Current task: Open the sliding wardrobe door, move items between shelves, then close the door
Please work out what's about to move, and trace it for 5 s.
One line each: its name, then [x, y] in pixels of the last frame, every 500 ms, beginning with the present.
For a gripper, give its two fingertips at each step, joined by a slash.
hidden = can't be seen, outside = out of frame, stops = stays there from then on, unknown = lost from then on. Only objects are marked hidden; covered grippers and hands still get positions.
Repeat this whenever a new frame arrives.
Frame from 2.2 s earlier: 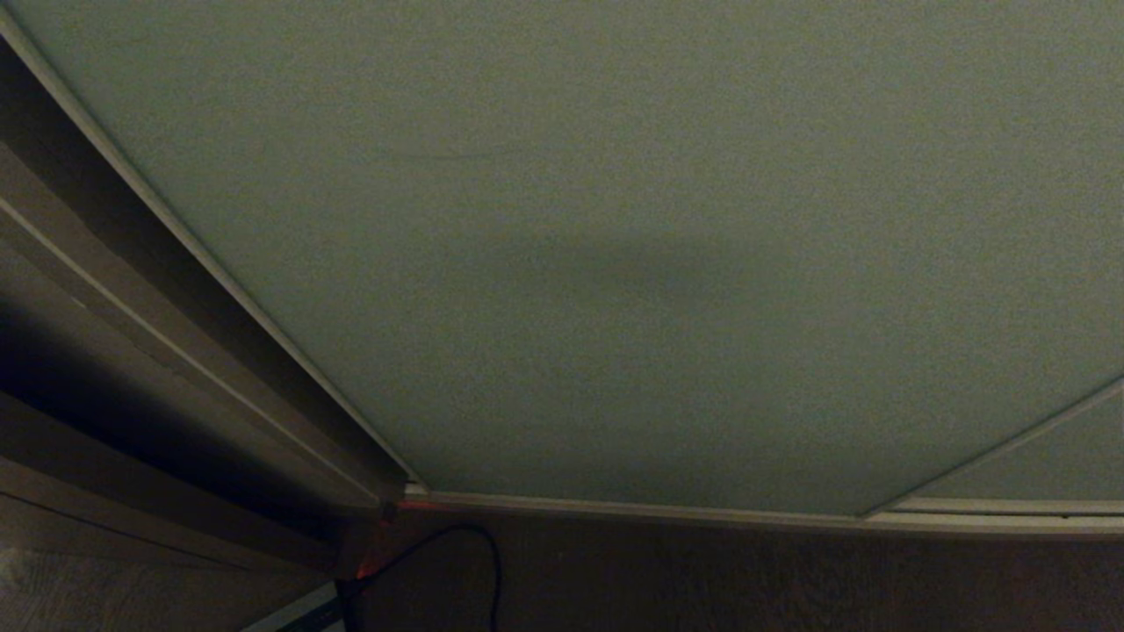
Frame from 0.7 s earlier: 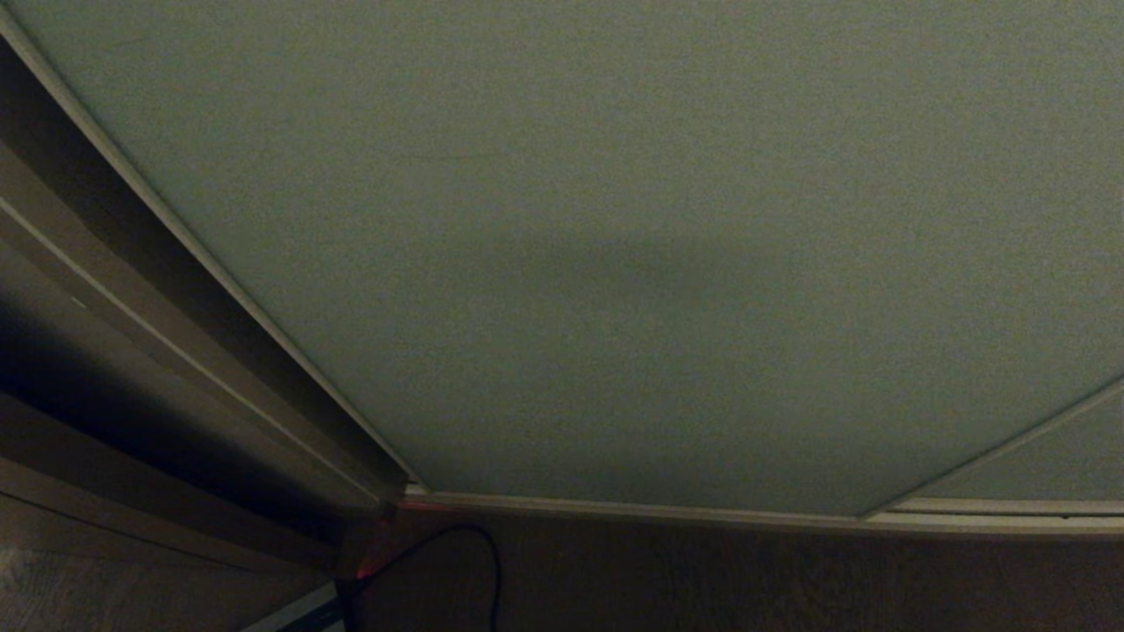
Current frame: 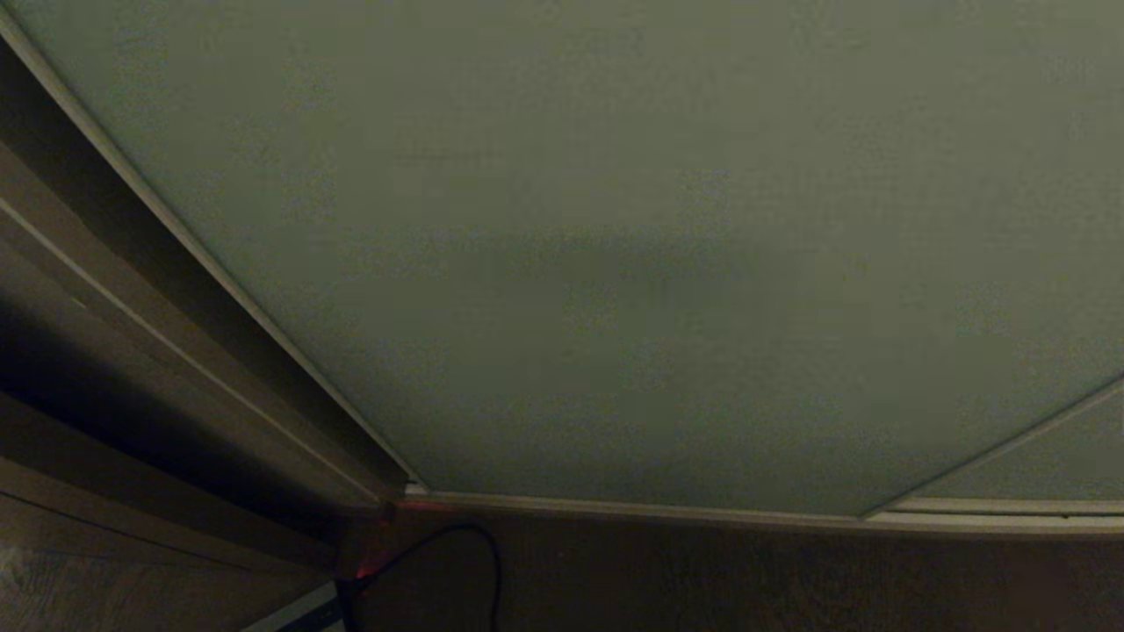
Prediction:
pale green sliding wardrobe door: [623, 232] [623, 232] [623, 232] [623, 232] [623, 232] [623, 232] [640, 233] [673, 235] [730, 242] [793, 250] [850, 259]

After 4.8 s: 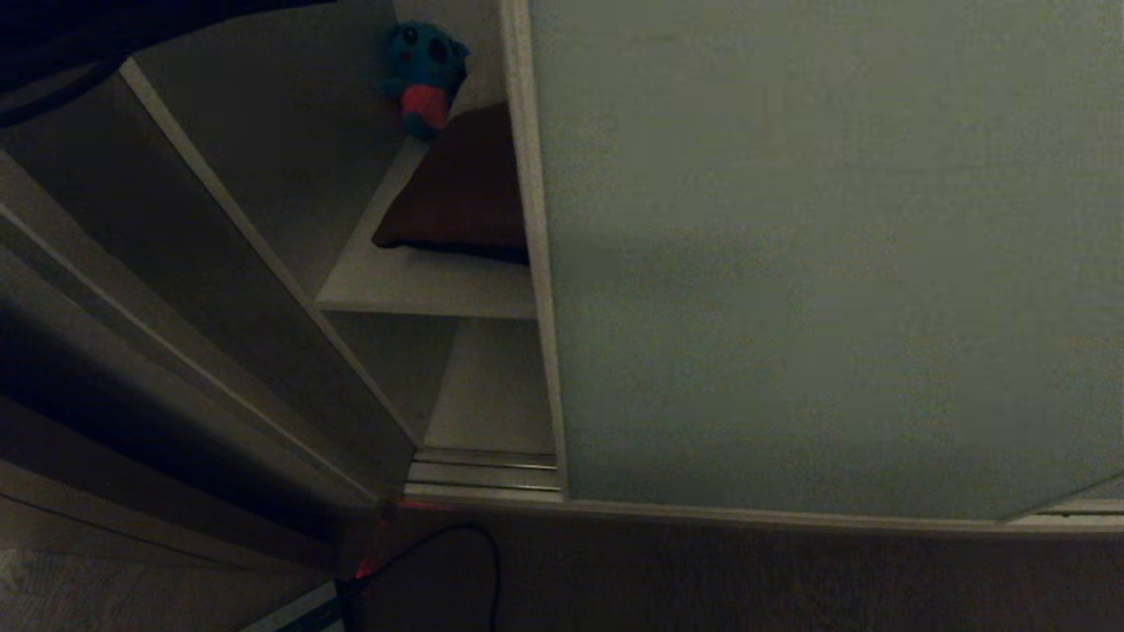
pale green sliding wardrobe door: [831, 255] [879, 266] [917, 279] [944, 296] [962, 316] [976, 340] [987, 363] [992, 375] [994, 382] stops
black robot gripper: outside outside [773, 9]/[764, 26] [836, 76]/[826, 94] [850, 88]/[841, 104] [800, 28]/[794, 43] outside [214, 123]/[211, 133] outside outside outside

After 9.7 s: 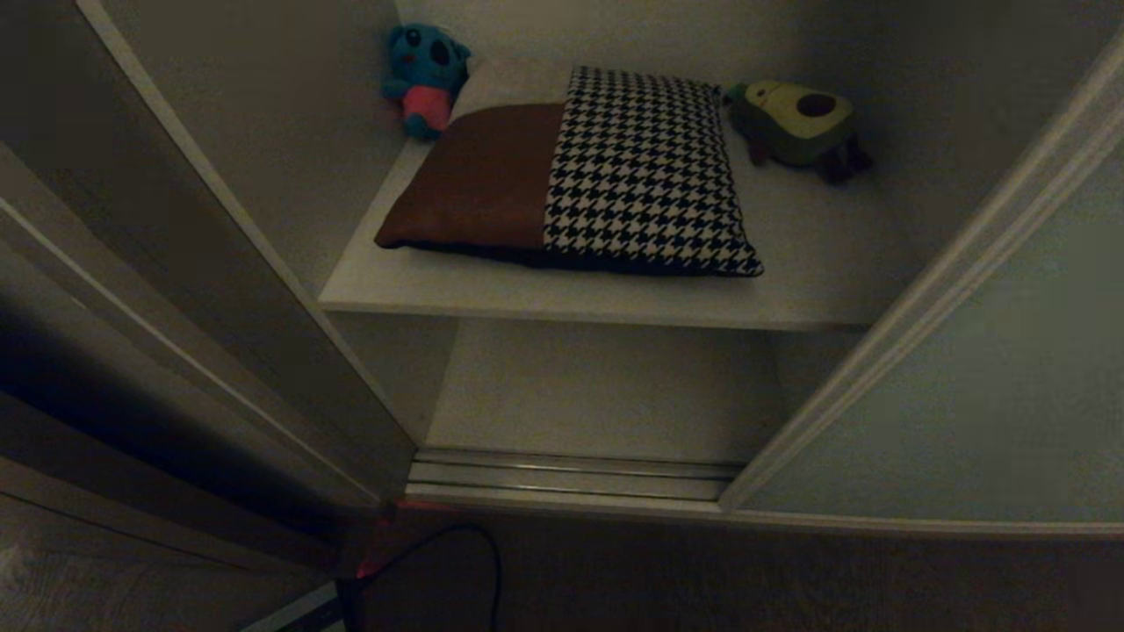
pale green sliding wardrobe door: [996, 386] [996, 386] [996, 386] [999, 393] [1007, 411] [1016, 431] [1021, 443] [1025, 447] stops

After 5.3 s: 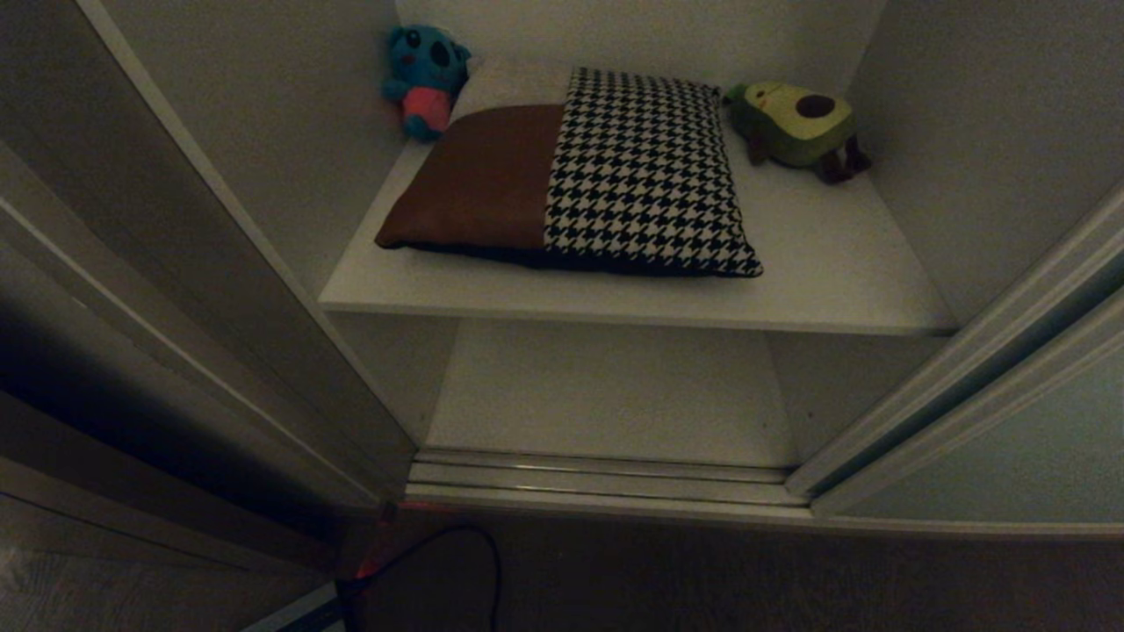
black robot gripper: outside outside outside outside outside outside outside outside outside [252, 260]/[256, 272] [387, 218]/[390, 227]

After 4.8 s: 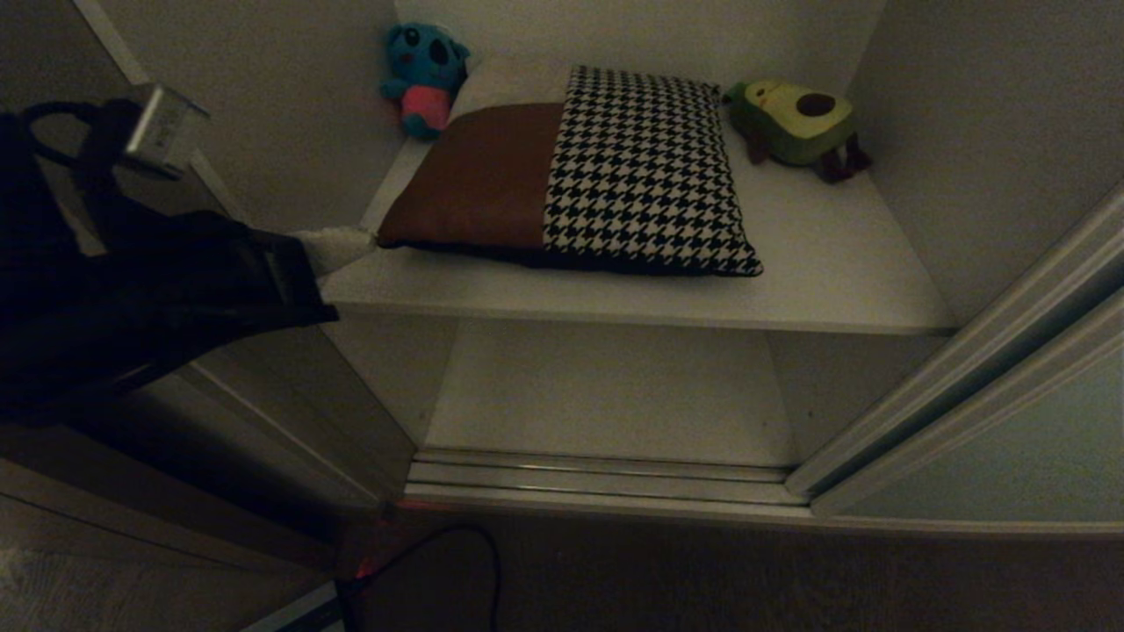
black robot gripper: [371, 235]/[374, 244] [410, 197]/[411, 205] [418, 225]/[416, 233] [407, 236]/[403, 246] [401, 245]/[392, 257] [429, 232]/[397, 261] [454, 216]/[413, 253] [469, 225]/[430, 257] [488, 217]/[455, 251] [499, 211]/[473, 245] [484, 212]/[465, 240]

